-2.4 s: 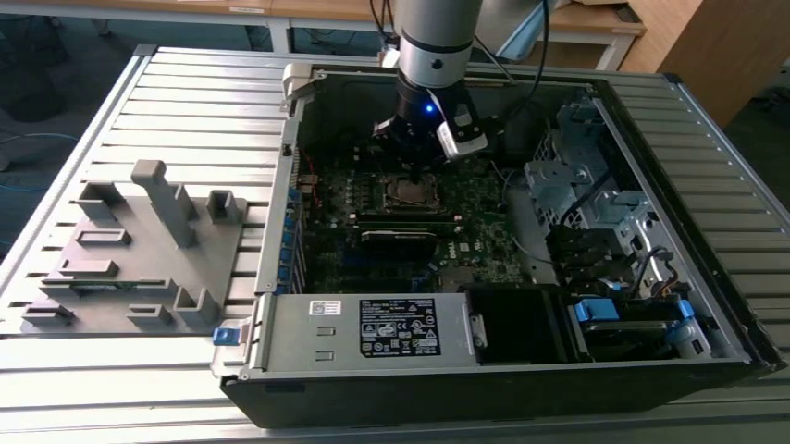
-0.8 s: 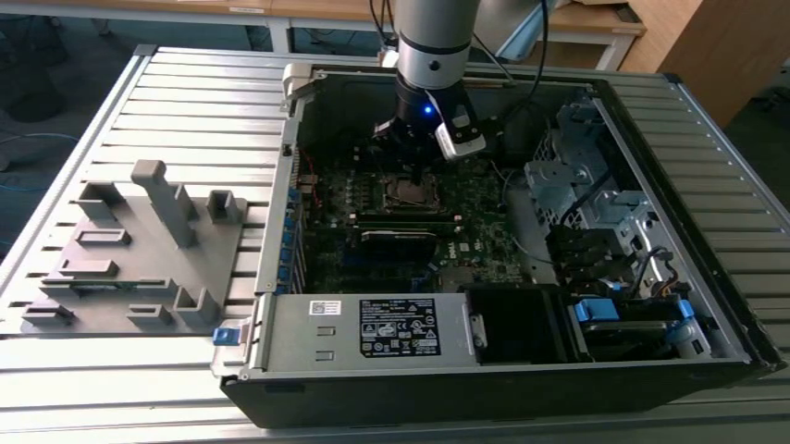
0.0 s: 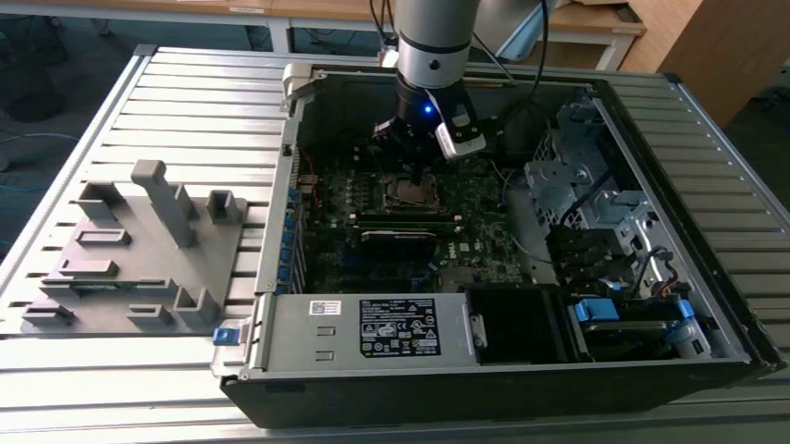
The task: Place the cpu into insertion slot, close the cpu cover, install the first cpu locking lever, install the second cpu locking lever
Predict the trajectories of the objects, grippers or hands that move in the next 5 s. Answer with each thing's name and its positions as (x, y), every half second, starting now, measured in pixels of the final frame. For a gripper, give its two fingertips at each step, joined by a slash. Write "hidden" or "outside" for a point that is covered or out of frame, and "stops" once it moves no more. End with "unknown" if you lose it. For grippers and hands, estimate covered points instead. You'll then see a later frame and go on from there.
gripper: (417, 181)/(417, 181) (417, 181)/(417, 181) (417, 180)/(417, 180) (415, 180)/(415, 180) (411, 181)/(411, 181) (408, 181)/(408, 181) (406, 182)/(406, 182) (405, 182)/(405, 182) stops

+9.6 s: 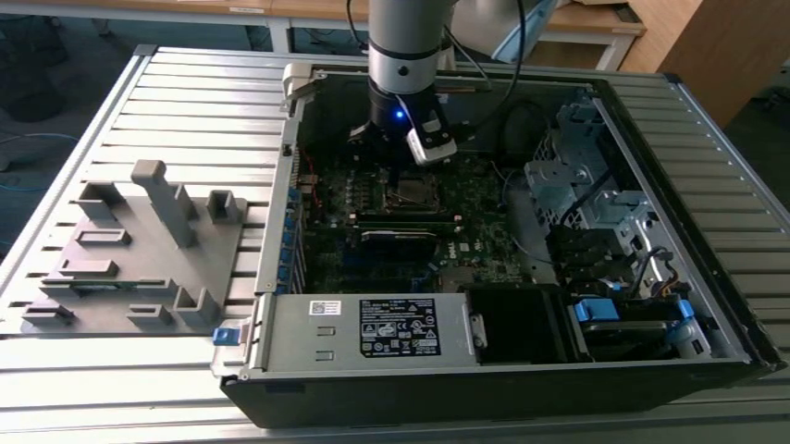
gripper: (396, 185)/(395, 185) (401, 185)/(401, 185) (411, 185)/(411, 185) (415, 185)/(415, 185) (415, 183)/(415, 183) stops

